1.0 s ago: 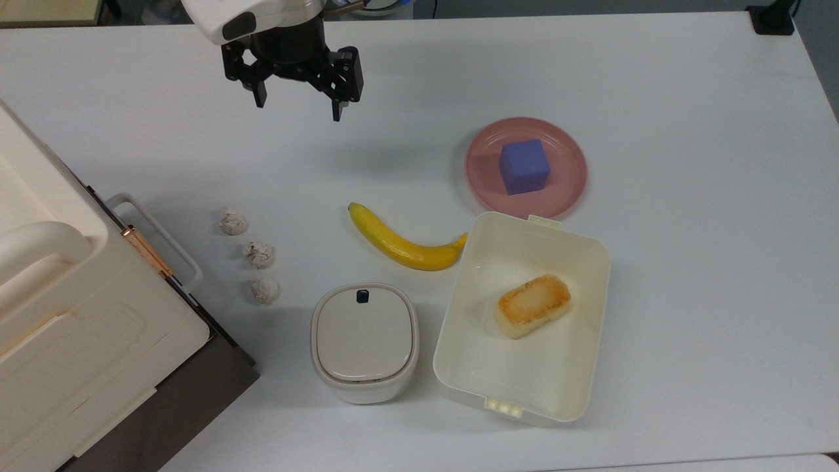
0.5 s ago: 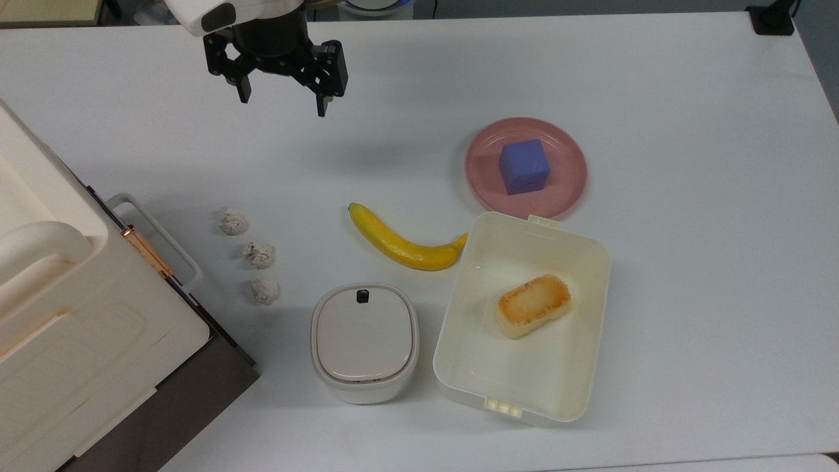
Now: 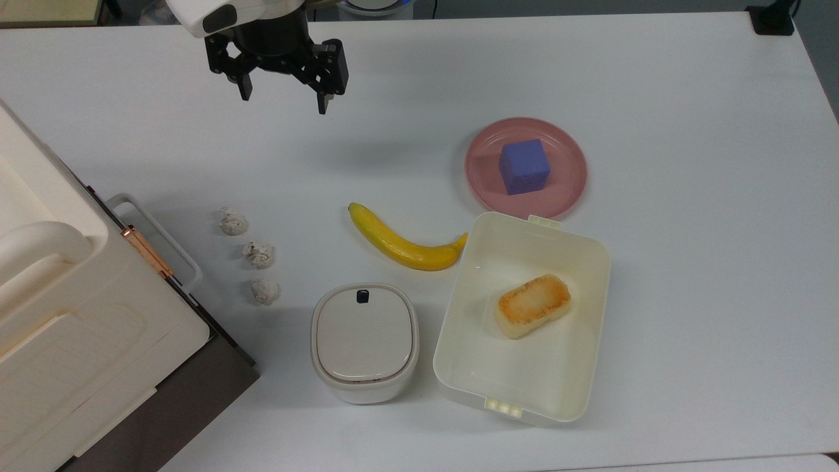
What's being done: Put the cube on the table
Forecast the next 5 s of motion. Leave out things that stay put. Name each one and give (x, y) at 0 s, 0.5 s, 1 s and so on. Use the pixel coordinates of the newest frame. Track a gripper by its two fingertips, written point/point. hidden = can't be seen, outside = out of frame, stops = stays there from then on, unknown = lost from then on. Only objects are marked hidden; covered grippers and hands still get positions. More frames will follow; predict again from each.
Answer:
purple cube: (524, 167) (524, 167) (524, 167) (524, 167) (525, 167) (526, 167) (491, 140) (393, 154) (347, 163) stops
gripper: (251, 96)/(320, 108) (262, 93)/(331, 104) (359, 111)/(424, 110) (443, 138)/(502, 129) (490, 168)/(543, 158) (514, 172)/(552, 164) (487, 152)/(517, 144) (368, 147)/(402, 141) (309, 160)/(369, 155) (239, 59)/(311, 60) unknown

